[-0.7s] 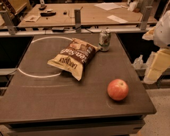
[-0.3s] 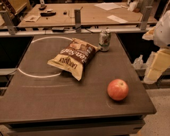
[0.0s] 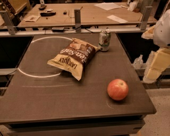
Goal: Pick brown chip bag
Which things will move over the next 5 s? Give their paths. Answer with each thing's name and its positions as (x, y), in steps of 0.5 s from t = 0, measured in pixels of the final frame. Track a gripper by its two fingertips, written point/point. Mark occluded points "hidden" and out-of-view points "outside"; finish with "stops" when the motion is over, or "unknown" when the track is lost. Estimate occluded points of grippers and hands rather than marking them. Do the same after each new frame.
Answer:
robot gripper with tan fingers: (142, 37)/(144, 81) (134, 36)/(143, 84) (129, 36)/(141, 86) (124, 37)/(138, 89) (120, 37)/(136, 91) (106, 34)/(121, 86) (96, 34)/(109, 82) (92, 37)/(104, 83) (87, 39)/(98, 82) (82, 39)/(94, 82) (80, 39)/(92, 81)

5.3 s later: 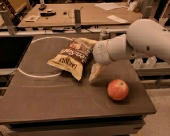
brown chip bag: (74, 58) (74, 58) (73, 57) (72, 55) (70, 53) (68, 53) (68, 52) (69, 52) (70, 50) (73, 43) (76, 35)
robot gripper with tan fingers: (77, 39)/(90, 80) (75, 39)/(87, 78) (74, 40)/(84, 74) (74, 42)/(80, 69) (74, 44)/(76, 64) (74, 49)/(76, 57) (75, 50)/(76, 55) (75, 49)/(76, 53) (74, 45)/(75, 48) (76, 35)/(78, 39) (79, 27)/(81, 31)

